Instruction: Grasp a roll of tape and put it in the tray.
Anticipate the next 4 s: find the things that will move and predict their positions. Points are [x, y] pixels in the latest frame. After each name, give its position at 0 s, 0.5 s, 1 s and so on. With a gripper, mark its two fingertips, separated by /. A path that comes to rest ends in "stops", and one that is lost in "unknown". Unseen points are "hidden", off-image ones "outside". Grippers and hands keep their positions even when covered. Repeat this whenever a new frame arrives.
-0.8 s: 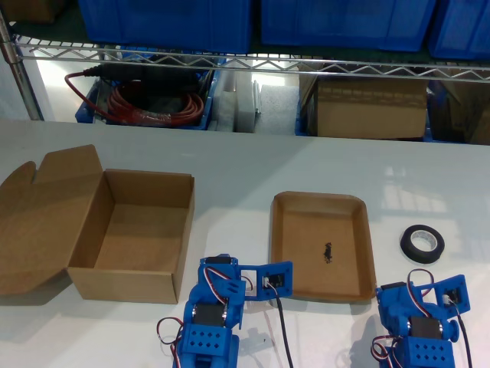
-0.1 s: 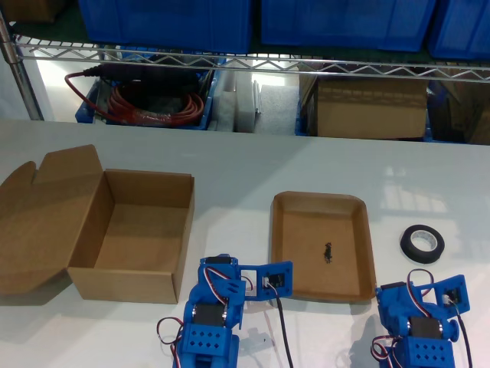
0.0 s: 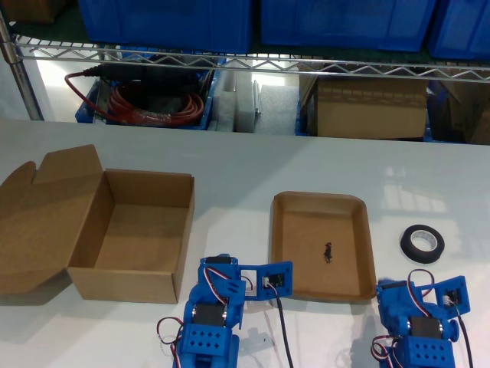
black tape roll: [422, 244] [422, 244] [422, 244] [426, 248] [394, 190] [322, 244] [320, 252] stops
right gripper: [395, 302]/[389, 284] [423, 270]/[425, 232] [416, 261]/[423, 224] [421, 261]/[426, 238] [397, 209]/[395, 186] [332, 259]/[325, 235] [330, 259]/[320, 226] [375, 275]/[369, 250] [403, 294]/[401, 284]

